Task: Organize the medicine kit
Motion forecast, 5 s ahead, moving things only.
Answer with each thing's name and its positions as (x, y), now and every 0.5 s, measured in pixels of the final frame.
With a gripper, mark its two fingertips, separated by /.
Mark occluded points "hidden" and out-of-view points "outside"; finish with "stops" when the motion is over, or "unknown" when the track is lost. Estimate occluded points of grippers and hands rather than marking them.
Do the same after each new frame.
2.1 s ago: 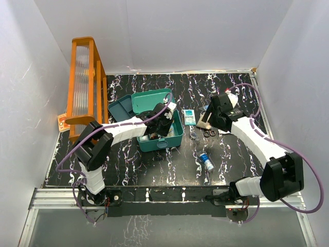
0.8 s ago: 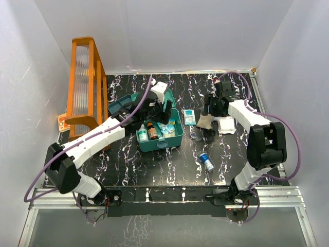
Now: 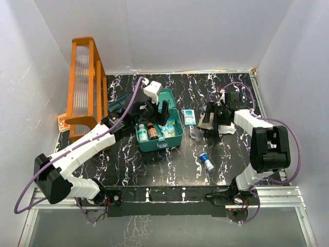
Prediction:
bag of beige gloves: (206, 121) (205, 121) (205, 122) (204, 117) (194, 104) (172, 105) (166, 107) (163, 108) (164, 115) (169, 124) (170, 128)
robot's left gripper: (156, 108)/(170, 115) (155, 108)/(170, 115) (154, 107)/(169, 114) (153, 106)/(168, 112) (151, 103)/(165, 105) (164, 114)/(171, 116) (165, 115)/(167, 116) (163, 116)/(164, 116) (162, 121)/(164, 120) (169, 132)/(171, 132) (167, 132)/(174, 131)
robot's right gripper: (203, 121)/(217, 123) (203, 119)/(215, 121) (205, 121)/(210, 122) (204, 117)/(207, 118) (191, 105)/(194, 106) (168, 108)/(171, 109) (164, 109)/(168, 109) (164, 104)/(171, 106) (175, 102)/(183, 105) (182, 108)/(191, 111) (186, 111)/(196, 113)

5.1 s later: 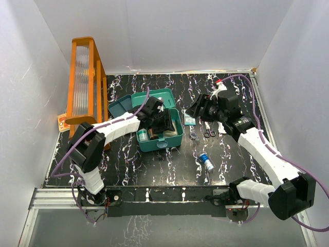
robot's left gripper: (165, 132)/(174, 130) (157, 130)/(168, 128) (157, 131)/(169, 130) (165, 129)/(173, 128) (169, 131)/(176, 130) (172, 132)/(175, 131) (166, 127)/(173, 127) (151, 109)/(166, 113) (138, 99)/(157, 105) (144, 97)/(163, 103) (151, 93)/(169, 99)
robot's right gripper: (187, 111)/(196, 113) (191, 109)/(201, 112) (193, 108)/(203, 111) (192, 108)/(203, 111) (192, 108)/(203, 111) (193, 109)/(203, 113) (202, 108)/(213, 113) (223, 110)/(236, 117) (233, 118)/(245, 126) (231, 123)/(241, 129) (229, 123)/(237, 127)

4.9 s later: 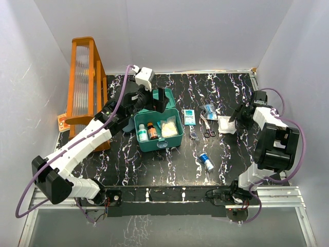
white gauze packet: (227, 125) (227, 125) (227, 124) (229, 125) (229, 125) (227, 125) (224, 121) (219, 112) (171, 107) (164, 120) (165, 127)
robot's left gripper: (150, 93)/(169, 99) (150, 92)/(169, 98) (148, 92)/(167, 97) (146, 93)/(166, 98) (146, 93)/(166, 98) (147, 92)/(166, 97) (148, 93)/(167, 98) (148, 97)/(167, 101) (131, 101)/(151, 99) (122, 102)/(142, 98) (121, 102)/(141, 99)
robot's right gripper: (230, 121)/(239, 127) (229, 124)/(236, 128) (229, 123)/(238, 129) (229, 122)/(241, 129) (230, 117)/(241, 123) (229, 123)/(234, 126) (231, 122)/(233, 124) (222, 110)/(225, 112) (174, 105)/(177, 106) (167, 118)/(171, 118) (166, 123)/(170, 123)

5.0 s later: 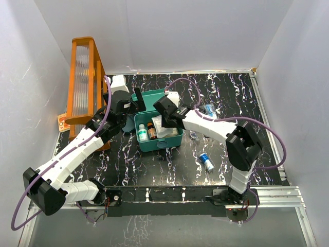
robot's left gripper: (121, 102)/(141, 99) (120, 103)/(140, 99) (117, 101)/(138, 98) (115, 101)/(135, 96) (114, 101)/(135, 96) (114, 101)/(135, 96) (122, 98)/(143, 97) (127, 96)/(147, 96) (129, 97)/(149, 97) stops
robot's right gripper: (166, 123)/(170, 123) (170, 123)/(176, 123) (165, 117)/(173, 117) (162, 125)/(167, 124) (163, 126)/(172, 125) (159, 119)/(173, 118) (181, 91)/(194, 95) (210, 101)/(216, 104) (210, 106)/(214, 107) (209, 108)/(214, 109) (208, 110)/(215, 111)

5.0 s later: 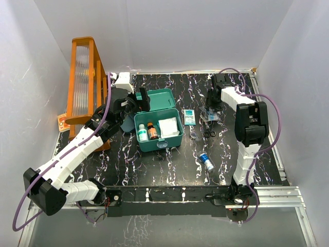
clear bag of blue sachets: (210, 114) (210, 115) (211, 116) (211, 117) (209, 114) (200, 104) (174, 108) (162, 131) (161, 131) (162, 131) (164, 130)
robot's left gripper: (129, 98)/(149, 98) (129, 98)/(149, 98) (129, 98)/(149, 98) (129, 99)/(149, 99) (129, 99)/(149, 99) (129, 99)/(149, 99) (130, 104)/(149, 103) (125, 104)/(145, 102) (124, 105)/(144, 103) (114, 103)/(135, 99) (114, 103)/(134, 99)
robot's right gripper: (208, 110)/(215, 111) (207, 111)/(217, 112) (208, 110)/(216, 111) (208, 115)/(217, 116) (210, 115)/(215, 116) (203, 104)/(207, 105) (171, 107)/(175, 108) (169, 122)/(173, 122) (161, 121)/(169, 120) (155, 131)/(163, 130) (162, 126)/(164, 125)

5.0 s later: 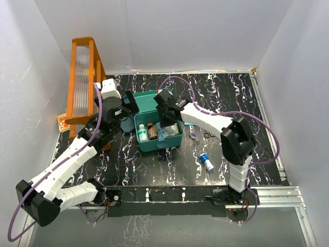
robot's left gripper: (114, 103)/(134, 99) (114, 104)/(135, 99) (115, 104)/(135, 99) (115, 104)/(135, 99) (115, 104)/(136, 99) (116, 104)/(136, 100) (116, 104)/(137, 100) (119, 105)/(139, 102) (127, 104)/(146, 103) (128, 104)/(148, 104) (129, 103)/(149, 104)
robot's right gripper: (162, 126)/(164, 125) (165, 121)/(168, 121) (167, 120)/(172, 120) (164, 118)/(173, 117) (162, 118)/(165, 118) (165, 124)/(170, 123) (163, 123)/(171, 123) (173, 103)/(183, 104) (199, 114)/(208, 117) (193, 119)/(201, 120) (192, 128)/(201, 130)

